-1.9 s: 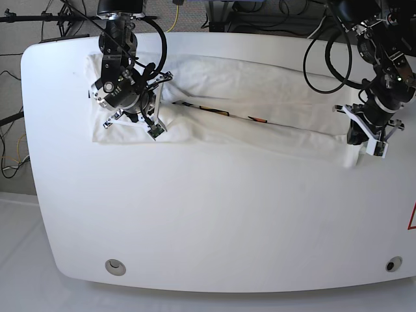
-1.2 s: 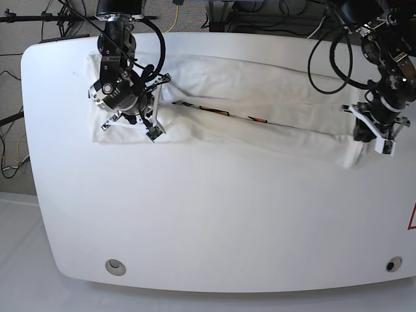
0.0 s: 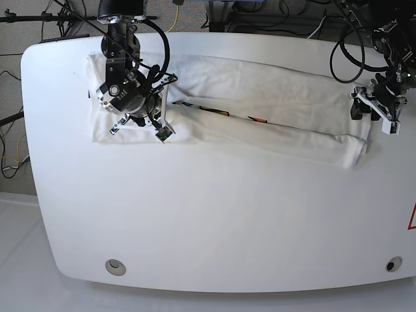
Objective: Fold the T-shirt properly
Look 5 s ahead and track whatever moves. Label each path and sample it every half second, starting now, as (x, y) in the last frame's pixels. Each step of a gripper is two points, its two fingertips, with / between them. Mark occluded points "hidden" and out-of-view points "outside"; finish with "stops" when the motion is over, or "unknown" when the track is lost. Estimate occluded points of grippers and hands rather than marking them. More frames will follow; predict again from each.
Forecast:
white T-shirt: (225, 107) (225, 107) (225, 107) (224, 109) (224, 110) (219, 109) (214, 107) (213, 106) (209, 106) (202, 107) (194, 106)
robot's left gripper: (371, 119)/(356, 119) (383, 120)/(367, 119) (376, 126)/(361, 125) (366, 131)/(352, 131) (365, 131)/(353, 130) (342, 132)/(339, 132) (337, 129)/(336, 128) (333, 140)/(331, 140) (317, 145)/(315, 144) (284, 144)/(282, 143) (257, 143)/(255, 141)

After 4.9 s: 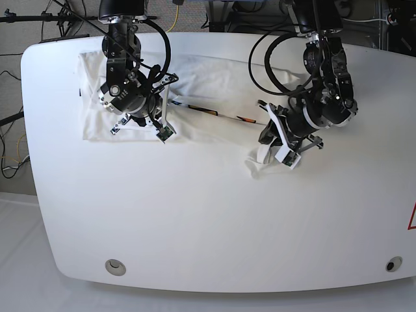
white T-shirt: (196, 107) (186, 106) (176, 103) (174, 102) (174, 102) (174, 102) (174, 102) (174, 103) (172, 102) (170, 102) (166, 100)
robot's left gripper: (263, 143)/(261, 142) (225, 136)/(224, 134) (188, 109)/(187, 107) (209, 115)/(207, 113) (213, 125)/(205, 117) (201, 125)/(189, 111) (246, 138)/(233, 125) (253, 129)/(240, 116) (246, 114)/(234, 102) (231, 110)/(220, 97) (214, 112)/(203, 98)

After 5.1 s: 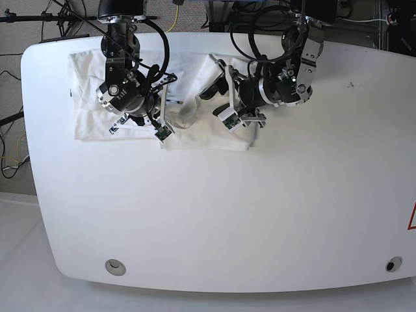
robot's left gripper: (212, 112)/(201, 97) (191, 107)/(181, 92) (187, 109)/(177, 94) (238, 126)/(226, 112) (214, 118)/(202, 103) (201, 112)/(191, 97) (205, 102)/(194, 88) (199, 96)/(198, 94) (195, 97)/(194, 96) (171, 94)/(171, 93) (167, 93)/(167, 92)
robot's right gripper: (156, 114)/(156, 115) (156, 114)/(155, 115) (151, 114)/(150, 115) (134, 107)/(133, 107) (133, 106)/(132, 106) (130, 104)/(130, 105) (132, 102)/(132, 102) stops

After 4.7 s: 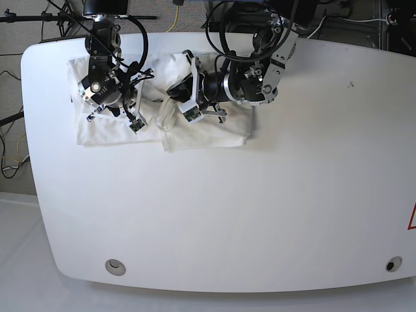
robot's left gripper: (171, 95)/(170, 94) (158, 90)/(157, 89) (146, 82)/(145, 80) (146, 84)/(146, 83) (149, 98)/(145, 81) (148, 99)/(144, 82) (178, 107)/(173, 90) (190, 92)/(185, 77) (194, 91)/(189, 76) (201, 91)/(195, 77) (212, 98)/(206, 84)
robot's right gripper: (132, 102)/(132, 102) (132, 101)/(132, 102) (133, 101)/(132, 102) (132, 101)/(132, 102) (132, 102)/(132, 102) (132, 102)/(132, 102) (132, 102)/(131, 102) (132, 105)/(131, 105) (132, 104)/(131, 105) (127, 107)/(127, 107) (108, 118)/(107, 119)

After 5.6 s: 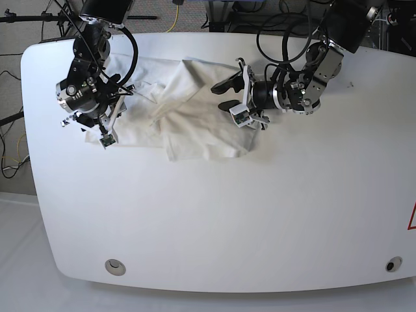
robot's right gripper: (116, 115)/(102, 121) (97, 113)/(77, 116) (95, 103)/(75, 104) (108, 102)/(88, 102) (103, 110)/(89, 107) (101, 110)/(87, 107) (90, 108)/(75, 104) (92, 108)/(77, 104) (103, 113)/(89, 109) (104, 110)/(102, 110) (106, 114)/(104, 114)

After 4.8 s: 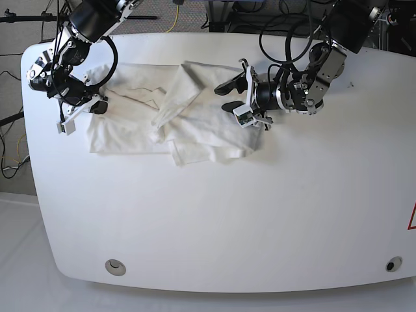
white T-shirt: (177, 112) (179, 114) (185, 115) (192, 116) (200, 119) (205, 120) (207, 121) (209, 122) (212, 123) (214, 124) (216, 125)
robot's left gripper: (226, 106)/(220, 92) (226, 105)/(219, 91) (225, 105)/(219, 91) (221, 105)/(215, 91) (217, 106)/(211, 92) (218, 111)/(211, 97) (214, 114)/(208, 100) (212, 114)/(205, 100) (223, 123)/(215, 110) (220, 128)/(212, 114) (246, 148)/(235, 134)
robot's right gripper: (104, 111)/(102, 110) (112, 124)/(111, 124) (152, 135)/(150, 135) (171, 135)/(169, 136) (190, 137)/(188, 138) (208, 123)/(206, 124) (213, 121)/(211, 122) (226, 116)/(224, 117) (226, 116)/(217, 124) (231, 117)/(216, 130) (247, 128)/(232, 141)

